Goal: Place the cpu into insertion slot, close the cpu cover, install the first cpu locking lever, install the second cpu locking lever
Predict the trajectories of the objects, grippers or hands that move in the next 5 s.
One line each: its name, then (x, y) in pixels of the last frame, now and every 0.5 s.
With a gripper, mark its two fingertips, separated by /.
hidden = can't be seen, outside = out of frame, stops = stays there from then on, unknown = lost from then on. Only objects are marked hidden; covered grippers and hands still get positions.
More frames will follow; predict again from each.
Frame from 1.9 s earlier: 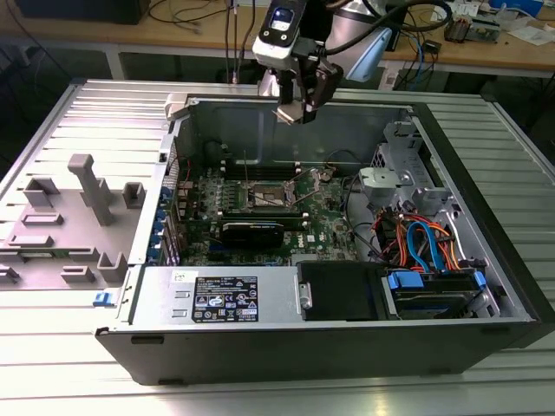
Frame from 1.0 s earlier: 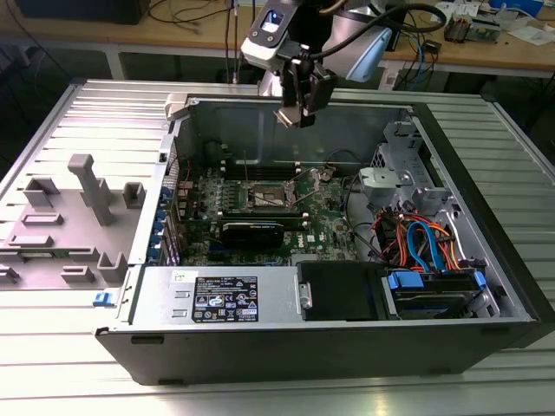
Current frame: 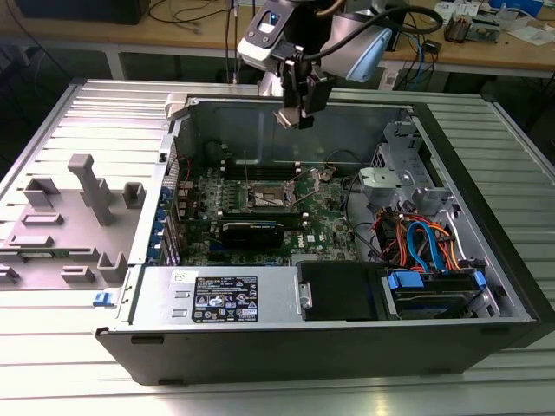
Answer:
gripper: (303, 126)/(290, 110) (299, 127)/(287, 110) (298, 127)/(286, 110) (298, 127)/(286, 110) (297, 127)/(285, 110) (296, 127)/(285, 110) (295, 127)/(285, 110) stops

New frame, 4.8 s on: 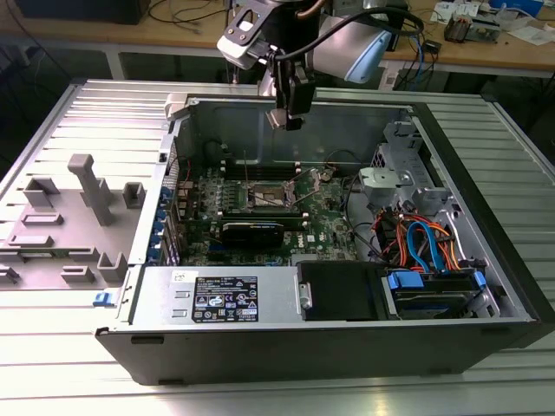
silver CPU chip: (285, 118) (285, 119) (285, 121) (285, 123) (285, 125) (285, 130) (284, 133) stops
gripper: (292, 128)/(283, 111) (292, 128)/(283, 111) (291, 131)/(285, 114) (290, 133)/(285, 116) (290, 135)/(285, 118) (289, 139)/(285, 122) (288, 144)/(285, 127) stops

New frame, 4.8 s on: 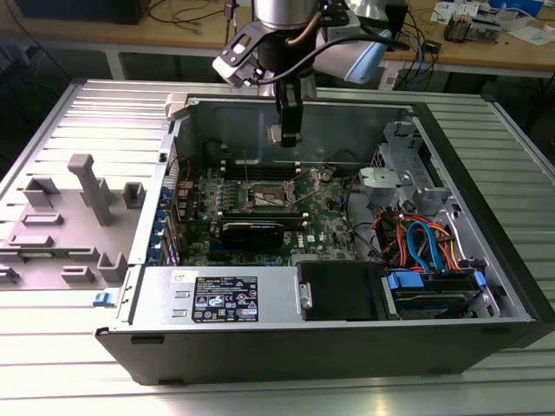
silver CPU chip: (284, 134) (284, 135) (284, 136) (283, 139) (282, 141) (281, 144) (280, 146) (279, 148) (279, 149) (278, 152) (278, 155)
gripper: (288, 145)/(285, 128) (287, 146)/(285, 128) (287, 147)/(285, 129) (286, 152)/(284, 134) (283, 156)/(281, 138) (282, 157)/(281, 139) (282, 157)/(281, 140) (282, 157)/(281, 140) (281, 160)/(280, 142) (280, 163)/(278, 146) (279, 166)/(278, 149)

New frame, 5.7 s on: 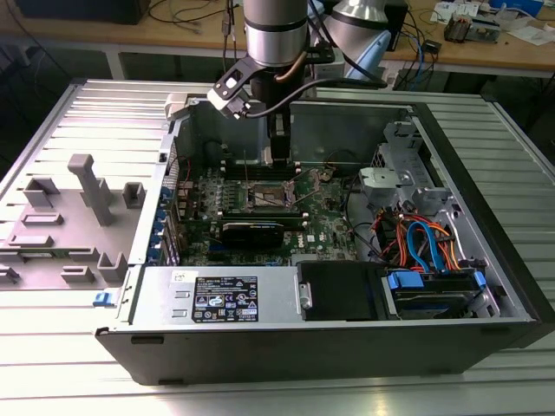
silver CPU chip: (278, 156) (278, 156) (278, 156) (277, 159) (277, 162) (276, 164) (276, 166) (276, 167) stops
gripper: (279, 167)/(278, 149) (279, 167)/(278, 149) (279, 167)/(278, 149) (279, 168)/(277, 151) (278, 173)/(277, 156) (277, 176)/(276, 158) stops

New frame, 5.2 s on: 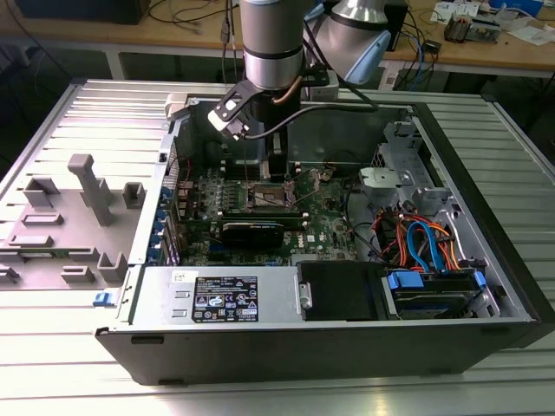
silver CPU chip: (275, 171) (273, 174) (272, 176) (272, 178) (271, 179) (271, 179) (271, 180) (271, 182) (271, 186) stops
gripper: (277, 181)/(276, 163) (275, 185)/(274, 167) (274, 187)/(273, 169) (273, 189)/(272, 171) (273, 189)/(272, 172) (273, 190)/(272, 172) (273, 190)/(272, 172) (273, 192)/(272, 174) (273, 197)/(272, 179) stops

